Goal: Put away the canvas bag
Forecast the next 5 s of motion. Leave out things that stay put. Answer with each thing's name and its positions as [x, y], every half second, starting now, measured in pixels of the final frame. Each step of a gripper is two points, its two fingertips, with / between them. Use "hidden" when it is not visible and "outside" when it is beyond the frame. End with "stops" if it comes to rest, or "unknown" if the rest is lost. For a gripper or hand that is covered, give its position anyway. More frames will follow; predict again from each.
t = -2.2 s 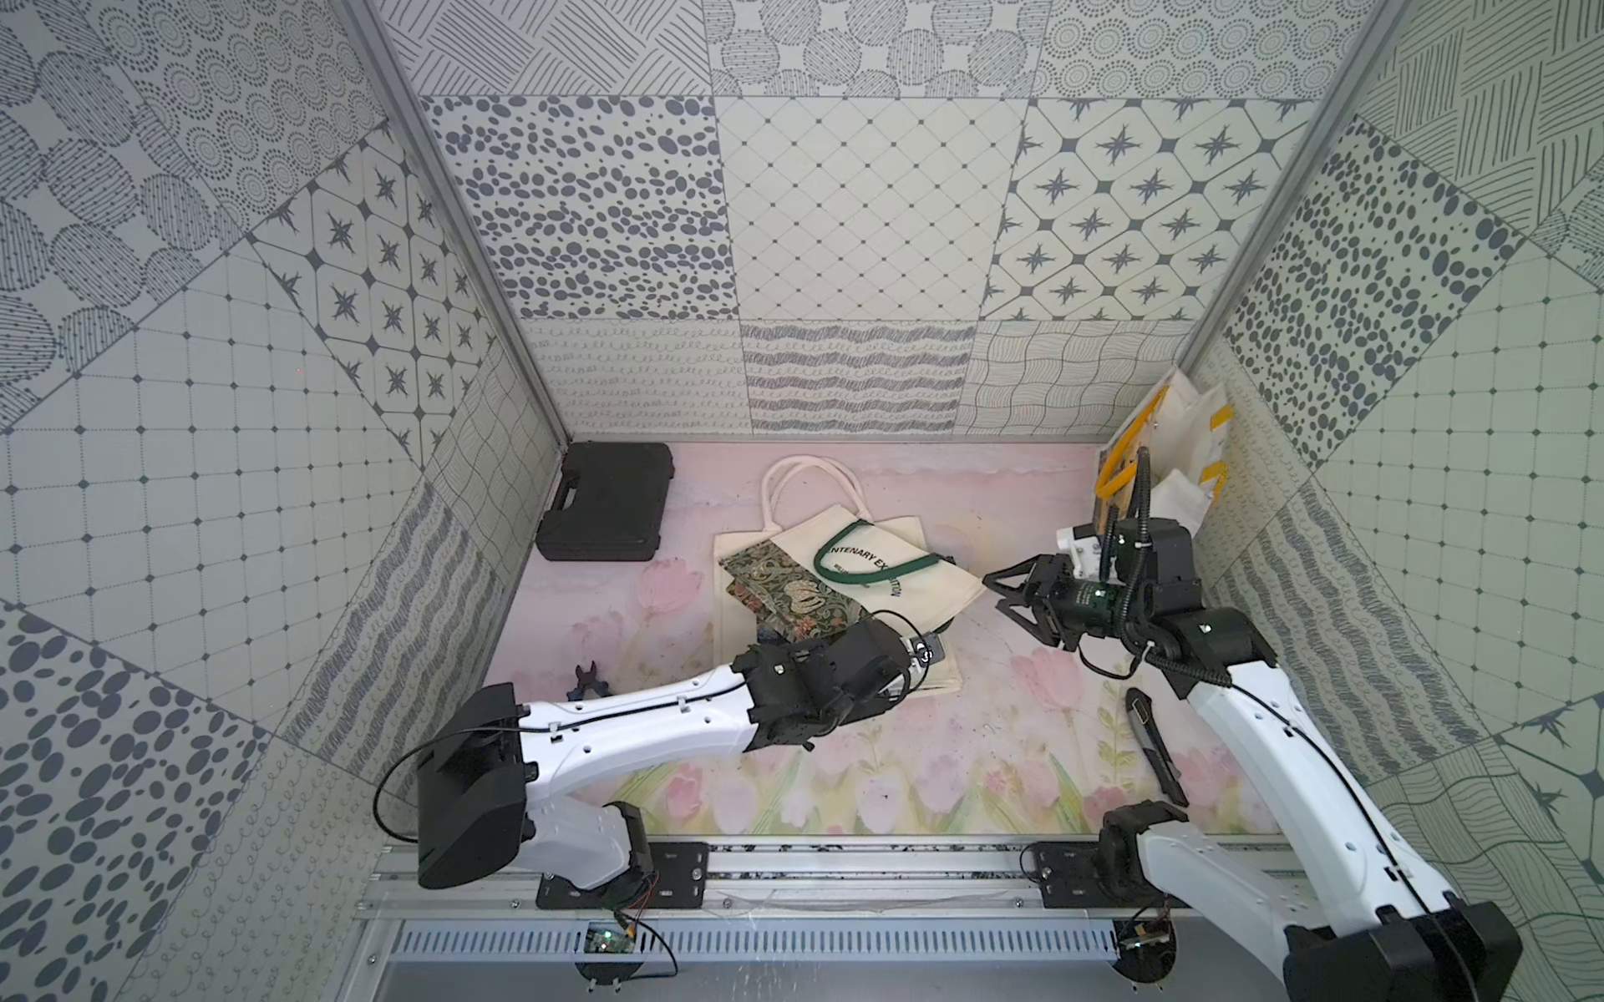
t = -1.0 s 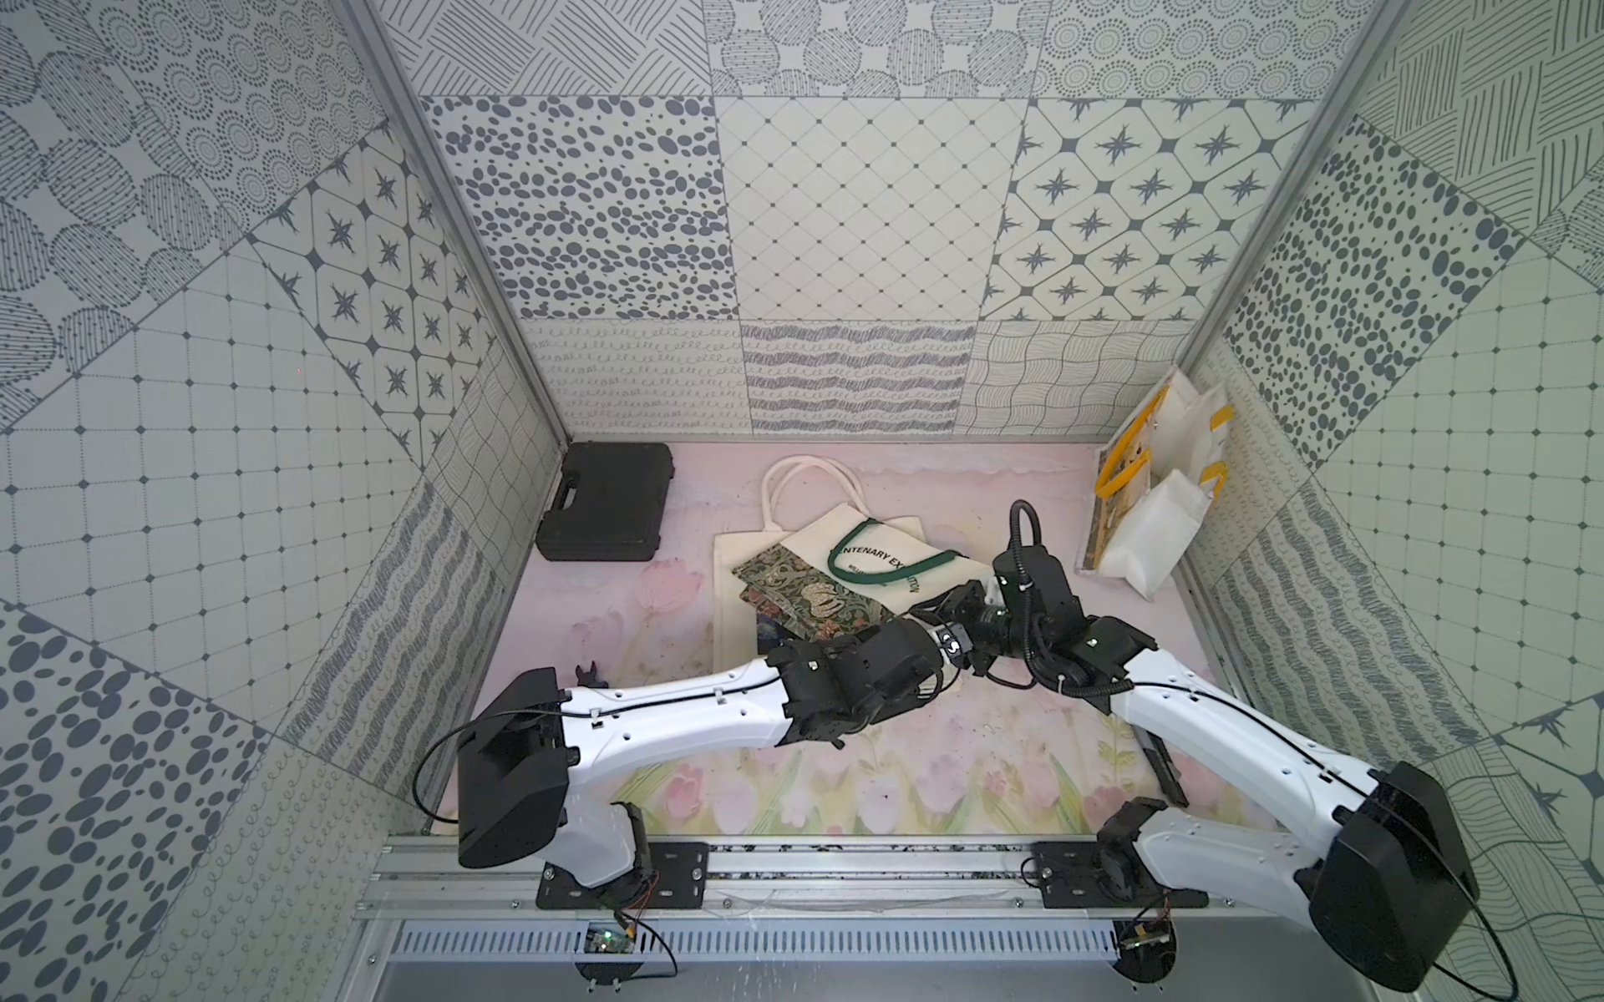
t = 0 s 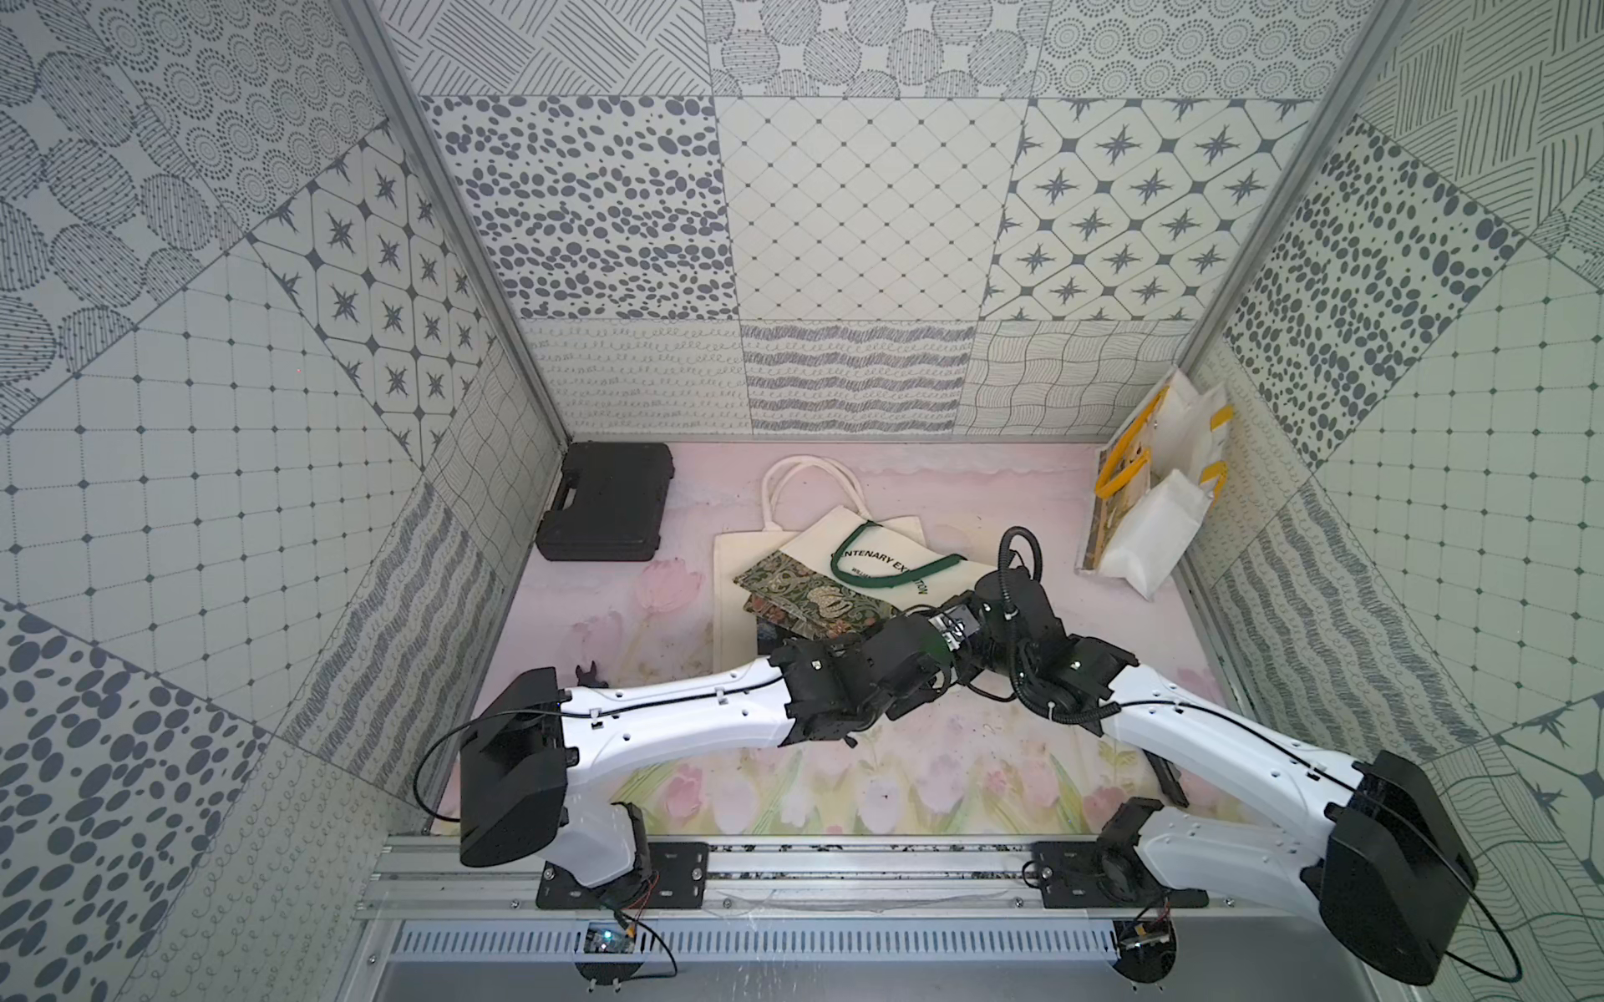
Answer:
floral canvas bag with green handles: [860, 586] [851, 571] [812, 502] [763, 495] [804, 592] [826, 605] [832, 599] [822, 608] stops
robot's left gripper: [913, 640]/[919, 650] [889, 603]/[914, 632] [780, 578]/[813, 603] [764, 583]/[797, 607] [750, 580]/[784, 605] [739, 606]/[779, 631] [729, 627]/[765, 636] [724, 614]/[759, 619] stops
robot's right gripper: [910, 617]/[913, 627] [928, 588]/[928, 589] [856, 492]/[856, 494] [823, 454]/[824, 455] [872, 610]/[873, 611] [903, 602]/[903, 604] [911, 589]/[912, 590] [895, 603]/[896, 603] [881, 584]/[882, 584] [877, 592]/[884, 593] [910, 584]/[935, 585]

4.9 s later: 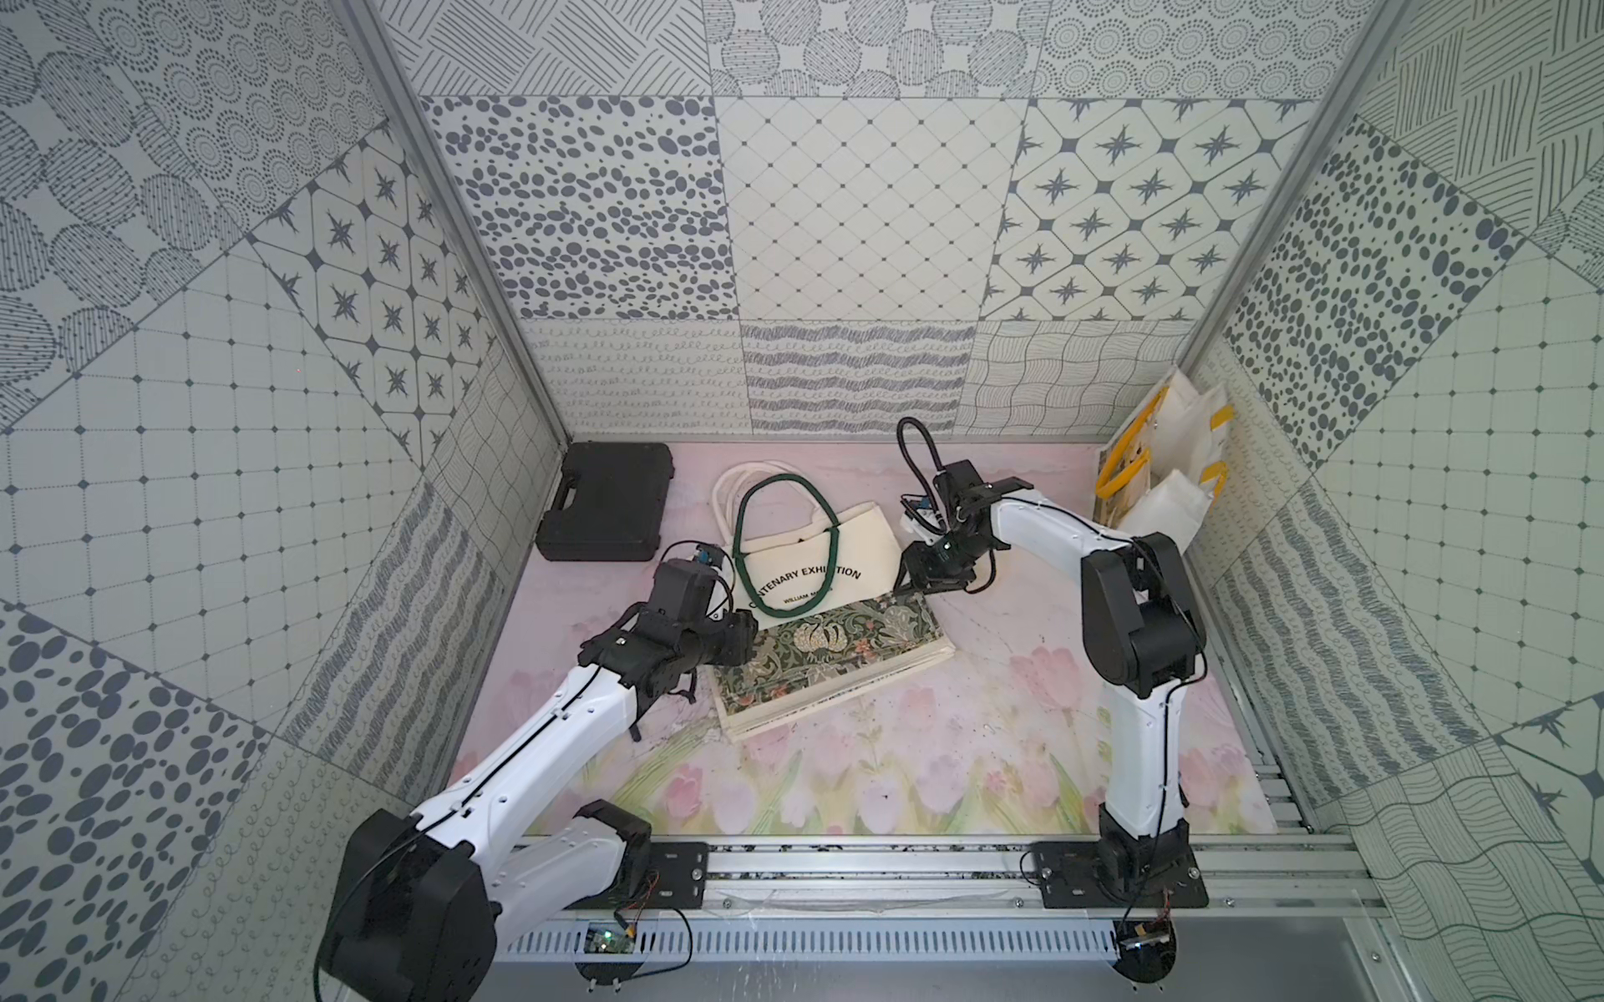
cream canvas bag with blue painting print: [812, 616] [812, 616] [812, 616] [812, 616] [823, 616] [842, 618] stops
robot's left gripper: [719, 624]/[755, 627] [694, 623]/[731, 616] [689, 635]/[721, 618] [697, 639]/[726, 620] [708, 625]/[732, 608] [738, 603]/[762, 588] [764, 599]/[765, 599] [797, 648]/[799, 648] [800, 658]/[802, 657] [804, 658]/[806, 658] [822, 660]/[823, 660]
robot's right gripper: [897, 590]/[920, 591] [912, 577]/[939, 580] [904, 578]/[930, 582] [896, 581]/[922, 586] [905, 607]/[929, 614] [931, 627]/[957, 636] [925, 615]/[938, 616] [875, 640]/[875, 640] [846, 612]/[846, 612] [895, 476]/[895, 476] [858, 646]/[860, 647]

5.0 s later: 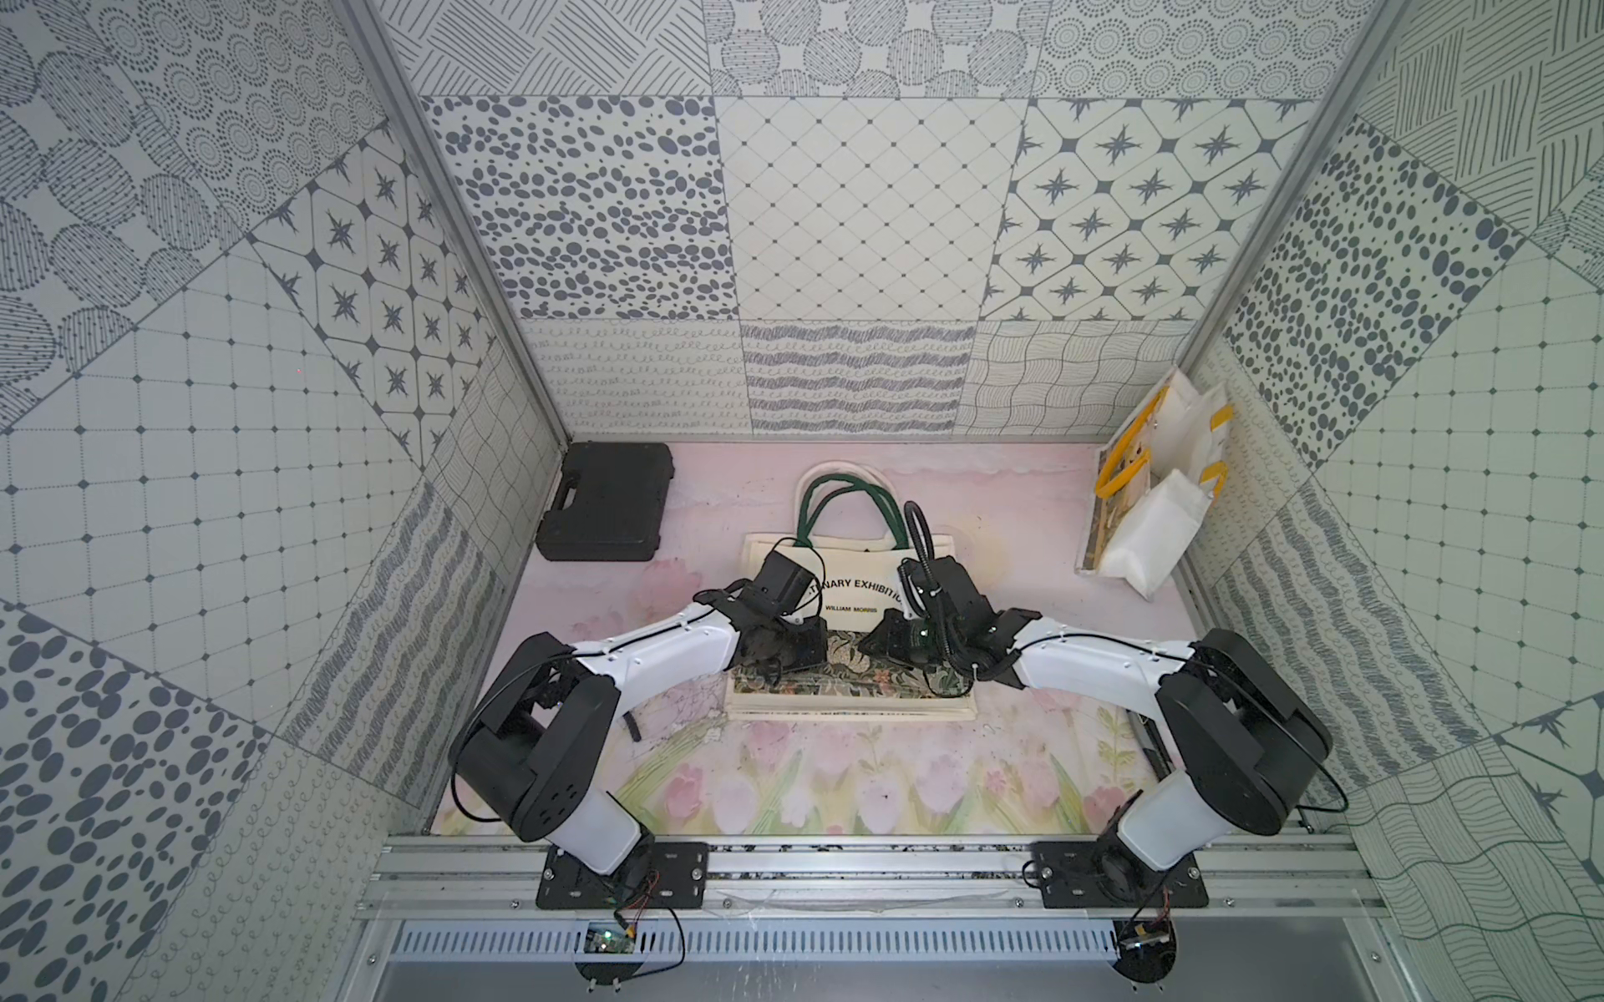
robot's left gripper: [822, 660]/[823, 660] [842, 682]/[843, 682] [786, 679]/[788, 679] [768, 666]/[769, 665] [768, 637]/[770, 636] [775, 651]/[776, 650] [768, 632]/[769, 631] [702, 628]/[703, 627] [707, 661]/[709, 660] [725, 692]/[727, 691] [739, 709]/[741, 708]
robot's right gripper: [858, 646]/[860, 647] [847, 675]/[852, 678] [908, 676]/[913, 679] [943, 651]/[948, 656] [934, 602]/[938, 606] [926, 589]/[930, 592] [931, 598]/[935, 601] [933, 605]/[936, 609] [934, 607]/[938, 611] [934, 608]/[938, 612] [959, 577]/[965, 581]

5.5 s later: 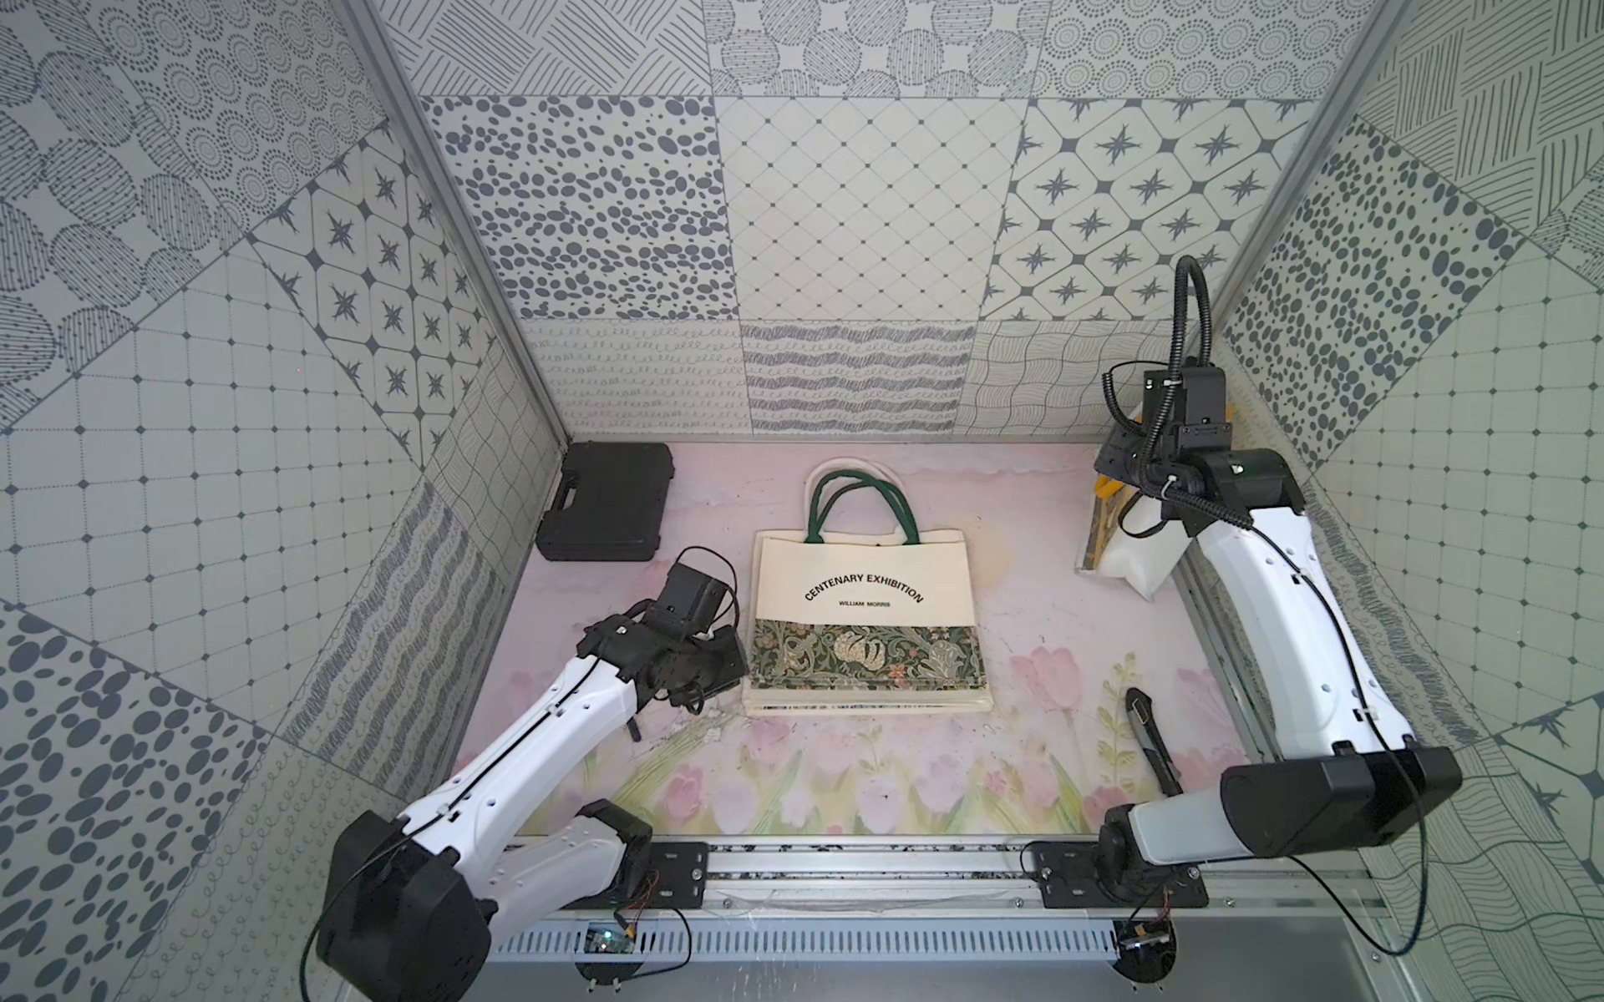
white bag with yellow handles: [1158, 483] [1158, 483] [1158, 483] [1155, 491] [1141, 505] [1080, 532] [987, 566] stops
robot's left gripper: [732, 674]/[740, 670] [733, 680]/[745, 676] [749, 683]/[759, 679] [765, 682]/[774, 680] [771, 678]/[779, 676] [770, 669]/[778, 666] [764, 667]/[772, 664] [761, 670]/[778, 664] [840, 645]/[860, 649] [911, 607]/[934, 620] [941, 597]/[962, 613]
robot's right gripper: [1115, 444]/[1145, 456] [1145, 468]/[1179, 481] [1142, 466]/[1172, 479] [1140, 466]/[1160, 474] [1152, 482]/[1153, 483] [1084, 518]/[1085, 519] [971, 533]/[973, 533] [945, 519]/[966, 528] [1016, 547]/[1039, 559] [986, 573]/[1004, 583] [966, 575]/[976, 587]

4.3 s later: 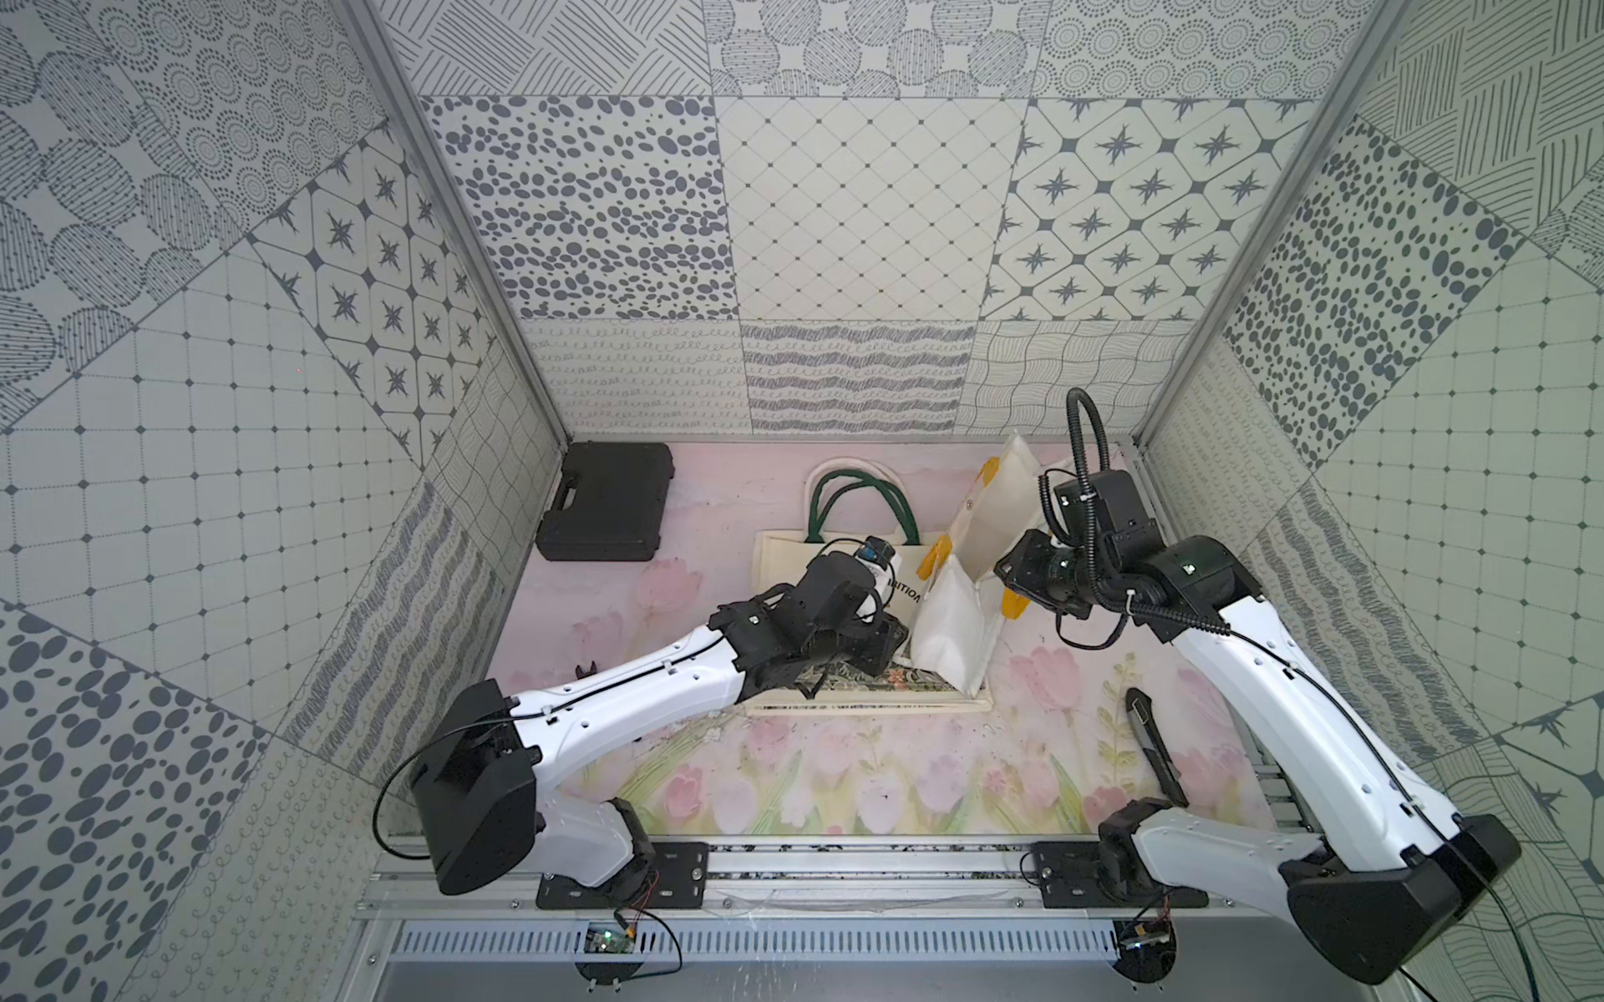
robot's left gripper: [886, 623]/[907, 634] [933, 600]/[955, 615] [952, 606]/[972, 623] [958, 608]/[978, 626] [960, 594]/[981, 612] [944, 615]/[964, 632] [938, 657]/[940, 659] [937, 632]/[939, 633] [946, 613]/[948, 615] [941, 624]/[942, 625] [957, 610]/[959, 612]
robot's right gripper: [995, 568]/[1015, 579] [971, 578]/[984, 590] [964, 575]/[973, 586] [964, 582]/[965, 583] [970, 593]/[970, 593] [963, 600]/[963, 600] [961, 599]/[962, 600] [960, 596]/[961, 597] [956, 607]/[958, 608] [961, 590]/[978, 598] [957, 599]/[979, 603]

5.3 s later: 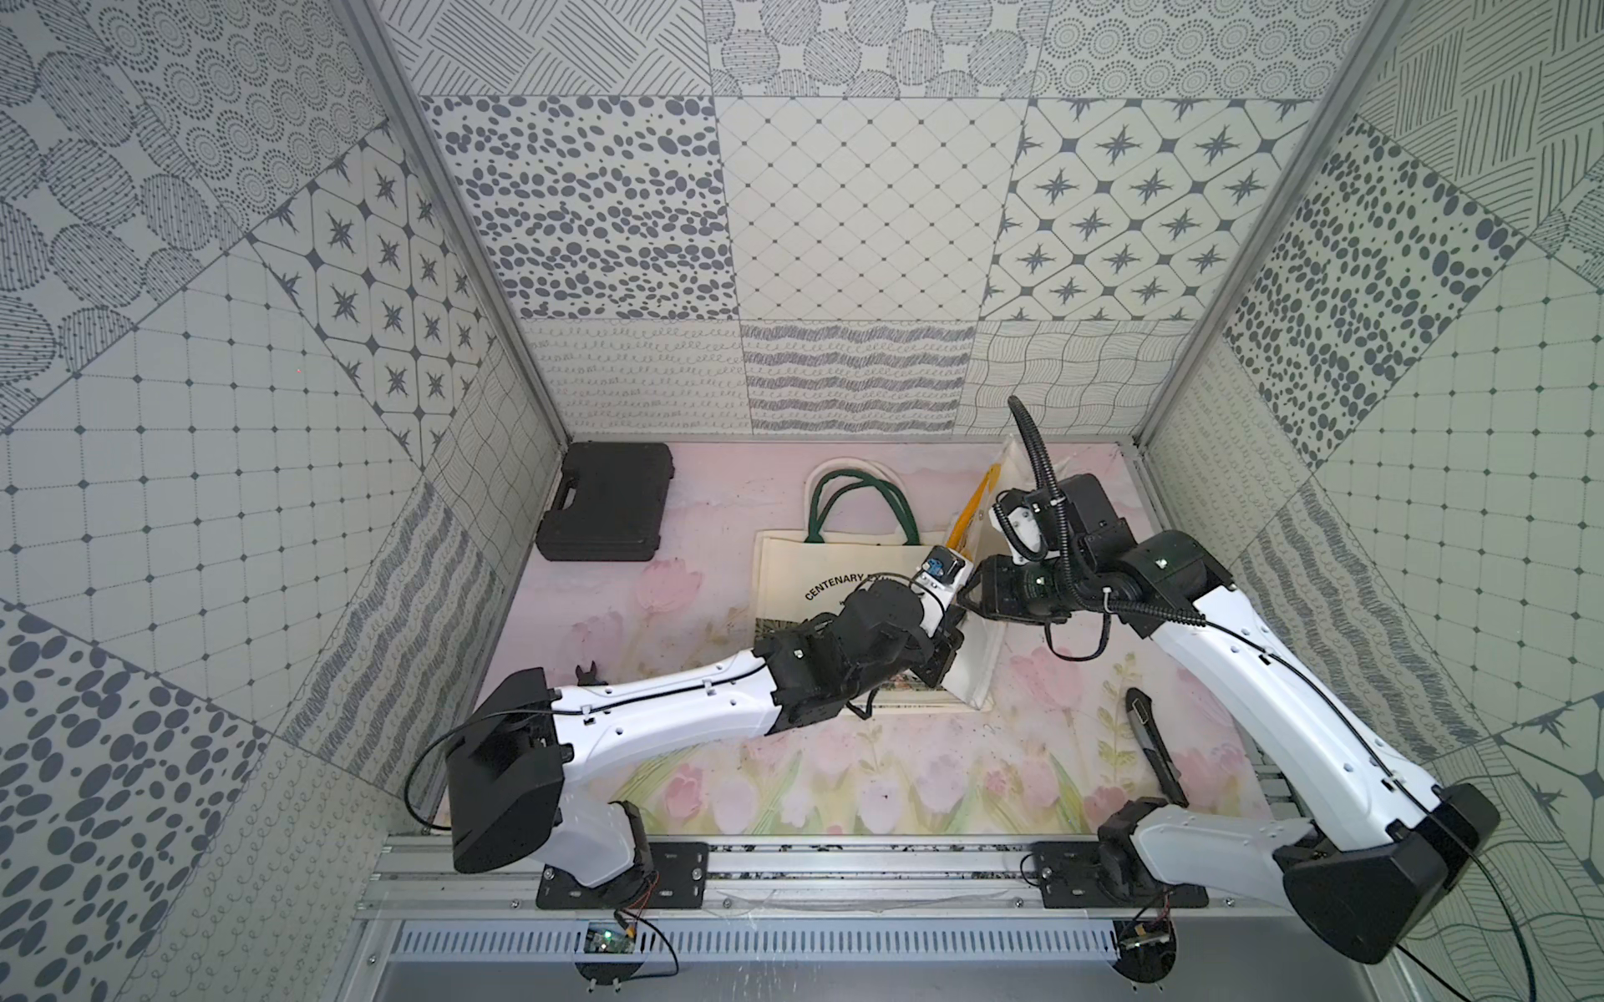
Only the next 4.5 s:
robot's left gripper: [962, 612]/[964, 613] [967, 611]/[968, 612] [916, 600]/[951, 638] [921, 589]/[955, 629] [937, 584]/[947, 595] [925, 584]/[940, 598] [929, 589]/[937, 596] [924, 603]/[929, 607] [917, 611]/[933, 625] [900, 626]/[931, 652]
robot's right gripper: [958, 598]/[980, 601] [965, 597]/[967, 597] [960, 586]/[962, 587] [940, 580]/[942, 582] [948, 567]/[950, 569] [950, 559]/[952, 561] [970, 545]/[972, 547] [992, 537]/[994, 539] [1006, 528]/[1008, 530] [999, 540]/[1001, 542]

